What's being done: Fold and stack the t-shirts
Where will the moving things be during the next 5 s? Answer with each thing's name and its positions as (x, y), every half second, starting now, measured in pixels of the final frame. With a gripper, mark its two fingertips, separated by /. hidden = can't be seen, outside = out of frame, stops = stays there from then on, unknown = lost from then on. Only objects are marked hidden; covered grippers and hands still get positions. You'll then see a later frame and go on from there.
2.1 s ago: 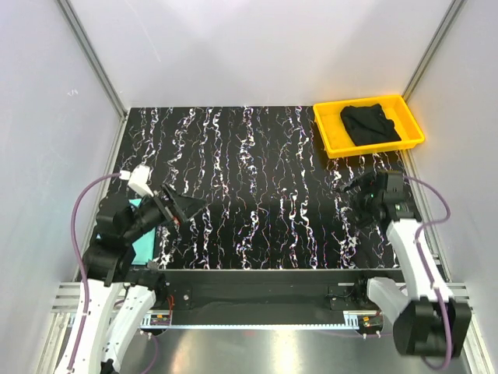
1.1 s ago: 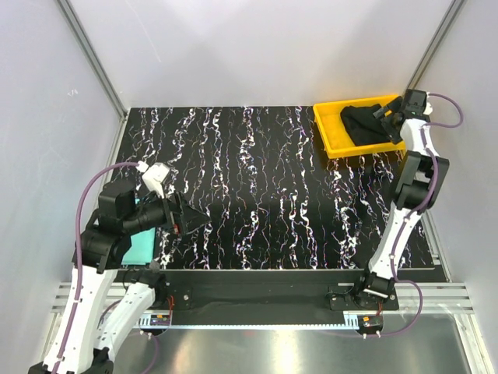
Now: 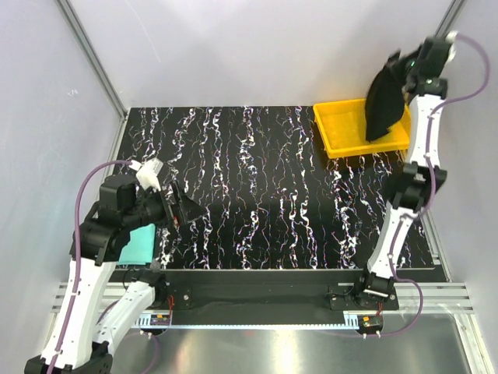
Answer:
black t-shirt: (385, 100) (345, 136) (289, 203) (265, 159) (250, 228) (248, 243) (248, 243) (249, 242) (255, 243) (266, 242) (265, 228)
left gripper: (208, 210)/(203, 215) (216, 204)/(212, 209) (215, 200)/(211, 205) (207, 195)/(202, 200) (224, 205)/(222, 212) (248, 229)/(242, 234) (234, 232)/(227, 237) (209, 231)/(201, 239) (217, 236)/(210, 242) (232, 232)/(227, 234) (215, 198)/(212, 201)
right gripper: (391, 61)/(393, 65) (351, 91)/(354, 95) (315, 150)/(317, 154) (286, 120)/(289, 125) (297, 214)/(312, 224) (290, 234)/(308, 245) (263, 230)/(277, 246) (253, 221)/(259, 238) (292, 228)/(296, 232) (332, 226)/(334, 230) (327, 197)/(329, 202)

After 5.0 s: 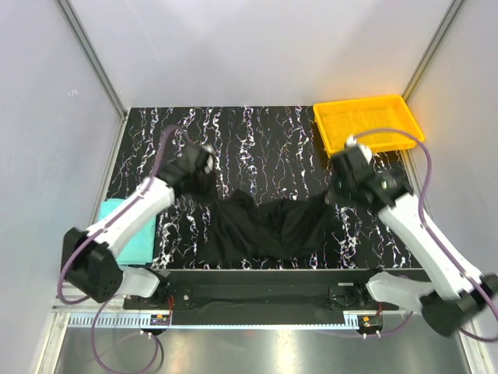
black t-shirt: (265, 228) (247, 150) (244, 216) (244, 216) (244, 216) (238, 208) (229, 189) (223, 185) (227, 190) (237, 187) (235, 196)
left gripper: (215, 198)/(212, 200) (173, 156)/(168, 161) (205, 219)/(192, 225) (219, 188)/(202, 189) (220, 182)/(205, 181) (210, 169)/(206, 171) (191, 147)/(188, 150) (174, 139)/(171, 143) (200, 118)/(197, 121) (214, 125)/(211, 128) (218, 146)/(215, 149)
right gripper: (327, 197)/(329, 202) (334, 157)/(339, 165) (311, 212)/(323, 228) (278, 217)/(285, 235) (271, 231)/(279, 246) (288, 225)/(292, 231) (307, 201)/(311, 205) (317, 189)/(320, 194) (310, 201)/(313, 205) (291, 213)/(295, 224) (268, 222)/(273, 243)

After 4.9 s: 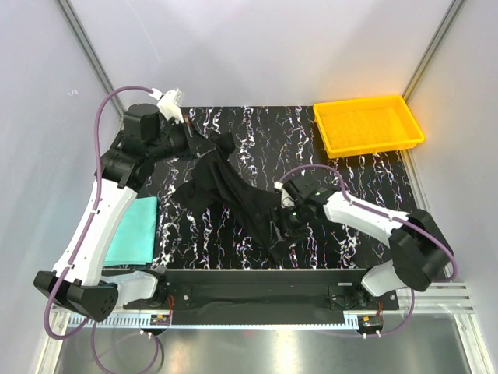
black t-shirt: (235, 196) (235, 195) (230, 203) (222, 218) (238, 208) (249, 189) (241, 151) (245, 144) (254, 186) (253, 189) (248, 181)
left gripper: (217, 146)/(214, 150) (220, 144)/(217, 148) (199, 139)/(196, 143) (163, 130)/(160, 136) (196, 112)/(192, 116) (197, 124)/(194, 126) (183, 96)/(179, 99) (158, 84)/(155, 89) (177, 105)/(174, 108) (201, 119)/(193, 121) (198, 148)/(185, 151)
right gripper: (272, 227)/(275, 245) (263, 217)/(267, 231) (281, 210)/(284, 215) (309, 188)/(311, 193) (317, 160)/(321, 164) (300, 137)/(305, 138) (308, 131)/(312, 133) (331, 137)/(334, 142) (327, 142)/(330, 145) (309, 138)/(321, 139) (312, 157)/(332, 159)

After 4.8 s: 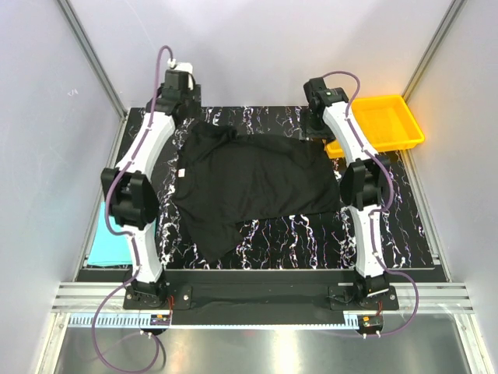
black t-shirt: (248, 181) (248, 181) (248, 181) (248, 181) (248, 181) (248, 180) (250, 179) (251, 178) (251, 177) (249, 175) (240, 167)
left gripper: (199, 117)/(187, 119) (196, 196)/(182, 201) (205, 236)/(189, 247) (212, 254)/(194, 268) (213, 251)/(199, 263) (213, 247)/(206, 254) (213, 235)/(208, 239) (213, 231)/(209, 235) (210, 227)/(206, 230) (204, 214)/(200, 218) (193, 177)/(190, 180)
right gripper: (305, 139)/(324, 141) (323, 184)/(343, 187) (319, 197)/(336, 207) (317, 204)/(332, 217) (317, 205)/(333, 217) (315, 203)/(333, 217) (332, 197)/(340, 214) (337, 196)/(341, 210) (337, 197)/(340, 204) (338, 195)/(340, 201) (340, 188)/(342, 193)

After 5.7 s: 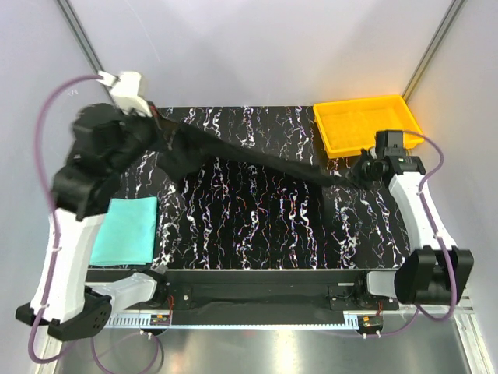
black t-shirt: (227, 157) (215, 168) (258, 143) (246, 77) (247, 146) (246, 198) (247, 201) (248, 201) (248, 200) stops
left gripper: (179, 125)/(176, 130) (106, 91)/(103, 96) (165, 24)/(162, 28) outside (157, 155)/(154, 159) (159, 217)/(156, 220) (164, 222)/(161, 225) (169, 212)/(166, 215) (174, 197)/(171, 200) (184, 193)/(181, 196) (187, 187)/(184, 190)
right gripper: (343, 179)/(345, 183) (360, 141)/(362, 144) (352, 75)/(354, 79) (359, 70)/(362, 74) (335, 177)/(338, 181) (331, 234)/(333, 237) (331, 237)/(334, 240) (331, 236)/(334, 239) (331, 232)/(333, 235) (332, 228)/(334, 231) (333, 225)/(336, 228)

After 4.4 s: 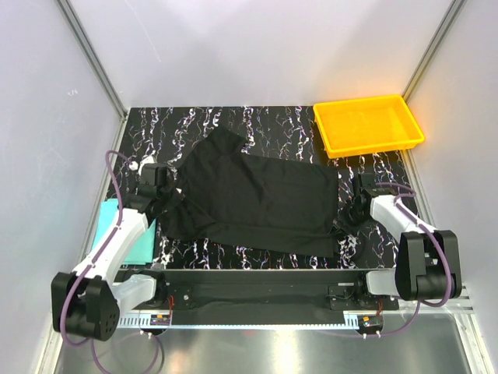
left gripper: (184, 194)/(181, 197) (187, 188)/(184, 191) (190, 184)/(187, 187) (191, 182)/(188, 185) (191, 181)/(188, 184) (191, 180)/(188, 183) (191, 180)/(188, 183) (191, 180)/(188, 183) (192, 176)/(189, 179) stops
right gripper: (331, 228)/(334, 231) (333, 225)/(335, 228) (335, 221)/(338, 224) (335, 220)/(337, 223) (333, 220)/(336, 224) (331, 220)/(335, 226) (331, 220)/(335, 226) (334, 223)/(337, 227) (335, 221)/(338, 225) stops

